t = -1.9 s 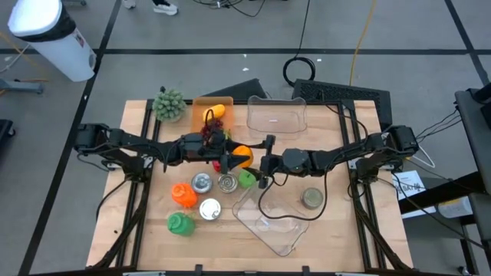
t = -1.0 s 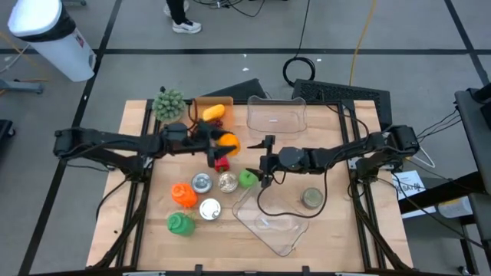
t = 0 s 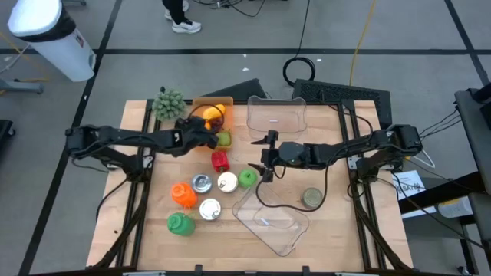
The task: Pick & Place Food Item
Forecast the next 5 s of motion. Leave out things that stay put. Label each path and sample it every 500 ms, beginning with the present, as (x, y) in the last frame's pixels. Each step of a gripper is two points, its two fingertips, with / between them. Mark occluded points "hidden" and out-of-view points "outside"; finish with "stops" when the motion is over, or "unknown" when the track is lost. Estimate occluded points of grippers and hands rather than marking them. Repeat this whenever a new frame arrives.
orange fruit: (202, 128) (202, 131) (203, 135) stops
bright green round fruit: (247, 178) (247, 178) (247, 178) (247, 178) (247, 178) (247, 177) (246, 175) (244, 168) (243, 161) (246, 155) (247, 155)
clear plastic container: (271, 219) (271, 219) (271, 219) (271, 219) (270, 217) (270, 215) (271, 211) stops
robot's left gripper: (200, 122)/(213, 128) (200, 124)/(216, 131) (203, 116)/(218, 125) (209, 123)/(218, 133) (209, 124)/(218, 134) (209, 125)/(218, 135) (209, 125)/(218, 135) (209, 125)/(218, 136) (210, 127)/(219, 138) (220, 139)/(225, 157) (239, 145)/(243, 165)
robot's right gripper: (248, 162)/(251, 143) (248, 163)/(251, 145) (249, 164)/(252, 146) (248, 174)/(247, 157) (247, 178)/(246, 165) (248, 175)/(247, 168) (247, 171)/(247, 171) (245, 170)/(245, 170) (244, 158)/(244, 158) (251, 152)/(251, 152) (251, 153)/(251, 153)

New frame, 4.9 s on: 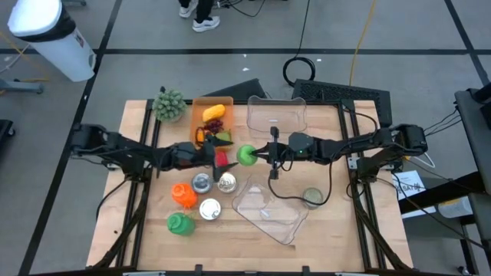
bright green round fruit: (247, 155) (249, 157) (246, 153) (236, 139) (225, 125) stops
robot's left gripper: (235, 144)/(239, 164) (248, 149)/(251, 169) (249, 152)/(252, 167) (222, 119)/(231, 133) (215, 116)/(224, 125) (215, 116)/(226, 125) (210, 108)/(222, 118) (197, 105)/(211, 111) (217, 134)/(222, 146) (220, 149)/(227, 161) (224, 151)/(233, 160)
robot's right gripper: (251, 153)/(251, 153) (251, 153)/(251, 153) (250, 155)/(250, 155) (258, 153)/(259, 145) stops

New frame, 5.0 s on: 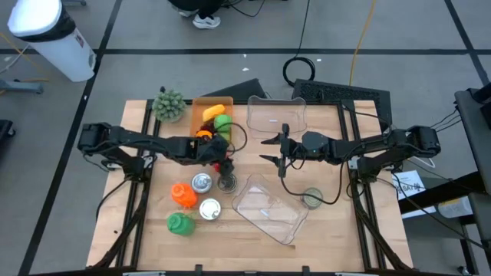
red bell pepper: (220, 162) (220, 162) (220, 162) (220, 162) (220, 162) (220, 161) (220, 159) (220, 150) (216, 127) (208, 115) (206, 116)
robot's left gripper: (225, 150)/(234, 160) (211, 154)/(225, 160) (211, 159)/(227, 165) (214, 160)/(230, 166) (215, 155)/(230, 162) (216, 152)/(231, 161) (219, 152)/(231, 160) (225, 144)/(235, 153) (213, 115)/(225, 125) (196, 96)/(211, 102) (197, 103)/(213, 109)

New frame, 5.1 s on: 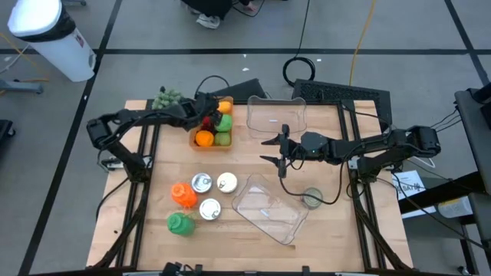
robot's left gripper: (198, 103)/(214, 110) (202, 102)/(217, 111) (196, 120)/(207, 134) (205, 154)/(207, 173) (194, 146)/(195, 166) (194, 146)/(195, 166) (184, 138)/(186, 157) (189, 141)/(192, 158) (191, 139)/(194, 156) (194, 155)/(189, 173) (195, 158)/(187, 173)

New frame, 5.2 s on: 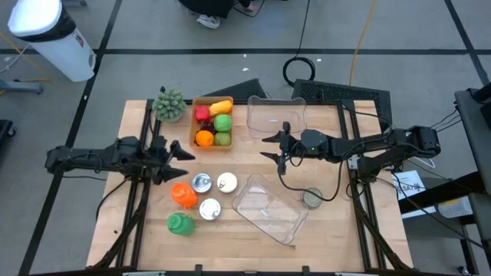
orange squeeze bottle: (184, 195) (184, 195) (183, 195) (181, 195) (181, 195) (181, 194) (181, 194) (180, 193) (179, 190) (179, 186) (193, 174)
robot's left gripper: (196, 159)/(189, 173) (190, 168)/(195, 182) (177, 175)/(187, 192) (167, 184)/(178, 200) (164, 180)/(177, 196) (166, 181)/(179, 196) (167, 180)/(179, 196) (169, 183)/(176, 193) (169, 181)/(175, 191) (171, 176)/(177, 187) (181, 165)/(186, 176)

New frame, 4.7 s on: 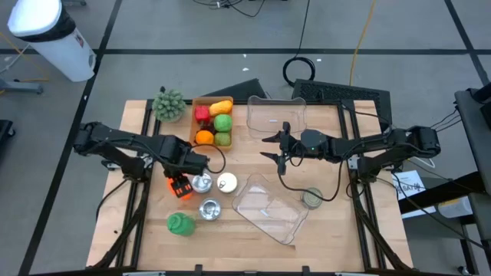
orange squeeze bottle: (180, 185) (203, 166) (222, 152) (225, 156) (230, 158) (236, 150) (270, 114) (263, 104) (258, 105) (257, 108) (257, 109)
robot's left gripper: (172, 175)/(177, 185) (188, 150)/(193, 161) (210, 145)/(214, 157) (214, 148)/(217, 160) (218, 153)/(220, 166) (214, 139)/(216, 156) (205, 137)/(208, 154) (208, 135)/(212, 151) stops
robot's right gripper: (260, 152)/(261, 141) (259, 151)/(261, 141) (252, 159)/(254, 142) (229, 166)/(231, 147) (226, 168)/(226, 151) (232, 159)/(233, 148) (269, 113)/(276, 106) (259, 106)/(265, 101) (253, 110)/(259, 104) (252, 113)/(260, 104) (251, 115)/(260, 104)

